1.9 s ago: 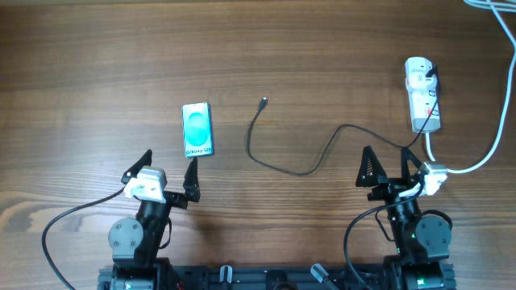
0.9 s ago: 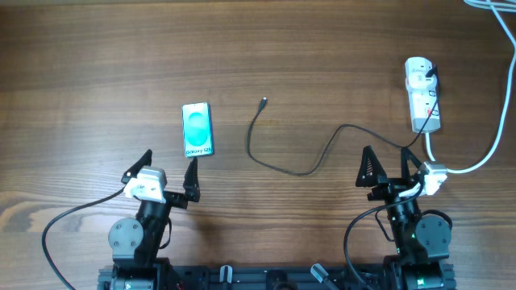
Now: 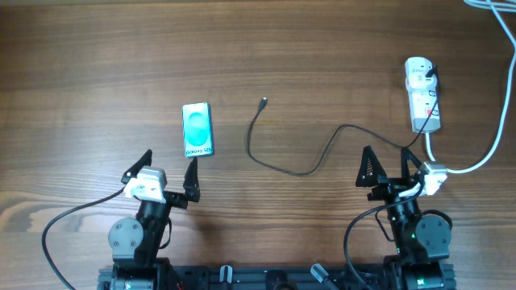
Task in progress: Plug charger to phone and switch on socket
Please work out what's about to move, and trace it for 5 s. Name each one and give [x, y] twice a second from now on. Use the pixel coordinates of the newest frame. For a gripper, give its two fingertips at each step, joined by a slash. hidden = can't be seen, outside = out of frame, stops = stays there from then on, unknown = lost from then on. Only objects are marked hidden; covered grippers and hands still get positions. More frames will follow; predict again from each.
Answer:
robot's left gripper: [152, 151]/[194, 158] [151, 149]/[194, 157] [135, 129]/[183, 137] [159, 68]/[202, 67] [174, 105]/[212, 97] [181, 128]/[216, 119] [179, 130]/[213, 122] [181, 132]/[214, 125] [186, 133]/[216, 129] stops

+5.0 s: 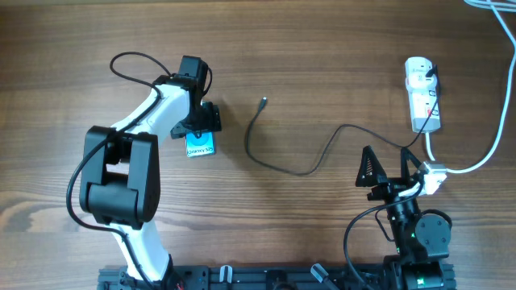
blue Galaxy phone: [199, 130] [200, 130] [199, 132] [197, 118] [211, 95] [241, 90] [252, 85] [231, 69] [218, 63] [203, 85] [188, 108]
robot's left gripper: [187, 133]/[214, 129] [186, 133]/[214, 129] [190, 132]/[210, 129] [186, 120]/[208, 117] [193, 89]/[215, 81] [240, 105]/[253, 82] [257, 98]/[261, 67] [219, 76]/[216, 44] [217, 76]/[213, 44] [213, 82]/[213, 52] [184, 120]/[190, 94]

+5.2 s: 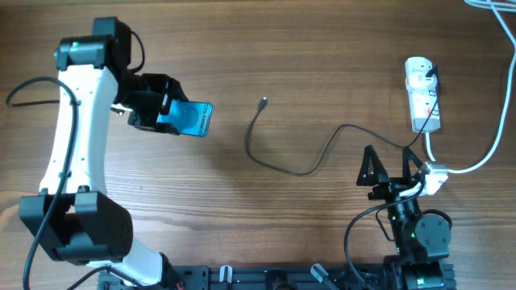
blue Galaxy phone: [182, 117] [186, 124] [186, 125] [207, 125] [233, 125] [238, 127] [238, 127] [237, 126] [235, 126] [261, 121] [286, 116]
robot's left gripper: [179, 130]/[186, 105] [180, 134]/[191, 111] [178, 133]/[189, 111] [192, 134]/[204, 111] [225, 135]/[237, 112] [230, 136]/[242, 113] [231, 136]/[242, 113] [231, 136]/[242, 113] [228, 134]/[240, 111] [227, 142]/[247, 103] [226, 108]/[252, 79]
robot's right gripper: [369, 147]/[404, 149] [345, 157]/[372, 154] [316, 123]/[336, 124] [305, 111]/[311, 118] [259, 124]/[269, 127] [235, 128]/[247, 132] [235, 124]/[242, 127] [238, 126]/[239, 127] [235, 124]/[236, 124] [234, 124]/[235, 124] [280, 118]/[280, 119]

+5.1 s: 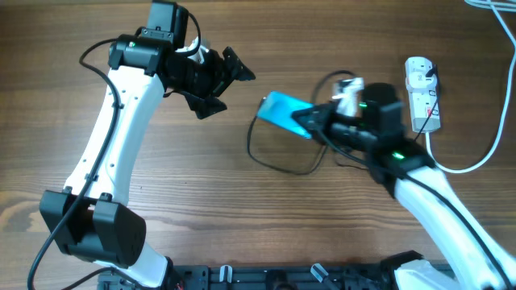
blue Galaxy phone: [291, 115] [306, 109] [315, 96] [298, 77] [296, 77] [294, 77] [286, 75] [257, 74] [191, 85] [185, 82] [186, 81]
robot's left gripper: [228, 105]/[254, 78] [232, 102]/[257, 77] [263, 86]/[275, 74] [274, 81]/[285, 67] [282, 75]/[290, 63] [290, 73]/[291, 70] [290, 72]/[291, 71] [257, 68]/[257, 67] [180, 82]/[180, 81] [184, 75]/[184, 74] [184, 75]/[184, 74]
robot's right gripper: [296, 116]/[297, 116] [331, 126]/[332, 126] [323, 94]/[322, 95] [297, 81]/[296, 82] [293, 83]/[293, 84] [294, 81]/[293, 82] [294, 80]/[293, 82] [294, 82]/[288, 101] [274, 145]/[290, 156] [260, 87]/[280, 92] [258, 97]/[268, 100]

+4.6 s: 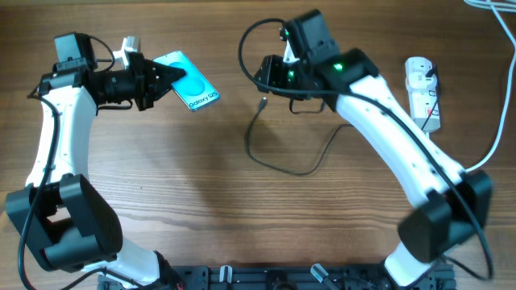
blue Galaxy phone: [186, 81] [186, 81] [186, 81] [186, 81] [186, 81] [186, 81] [192, 80] [202, 79] [211, 78] [218, 79] [223, 81]
black charger cable: [336, 133] [336, 133] [336, 133] [337, 134] [338, 141] [340, 148] [337, 151] [331, 152] [326, 153] stops
robot's left gripper: [184, 75]/[184, 74] [184, 75]/[184, 74] [184, 75]/[184, 74] [184, 75]/[184, 74] [184, 75]/[184, 74] [184, 75]/[184, 74] [184, 76]/[184, 75] [201, 75]/[201, 74] [215, 71]/[215, 70] [221, 73]/[221, 72] [222, 73]/[222, 73]
robot's right gripper: [256, 80]/[276, 84] [258, 99]/[267, 102] [259, 103]/[265, 105] [265, 110]/[265, 110] [277, 123]/[278, 123] [279, 129]/[279, 129] [262, 103]/[262, 102] [256, 141]/[256, 140] [242, 140]/[243, 140] [238, 139]/[238, 139] [238, 139]/[238, 139]

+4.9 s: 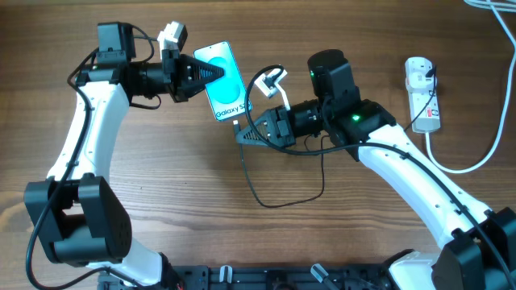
blue Galaxy phone: [223, 81] [223, 81] [222, 79] [226, 80] [227, 80] [228, 81] [229, 81] [230, 81] [232, 81] stops
robot's left gripper: [222, 73]/[222, 73] [222, 73]/[222, 73] [222, 71]/[222, 71] [225, 72]/[225, 72] [226, 73]/[226, 73] [226, 74]/[226, 73] [231, 75]/[231, 74] [231, 75]/[231, 74] [233, 75]/[232, 74] stops
robot's right gripper: [238, 139]/[238, 139] [242, 133]/[243, 133] [241, 137]/[241, 137] [240, 138]/[240, 138] [243, 134]/[244, 134] [244, 135]/[244, 135] [244, 136]/[244, 136] [247, 133]/[247, 133] [247, 131]/[247, 131] [249, 129]/[249, 129] [251, 130]/[251, 130]

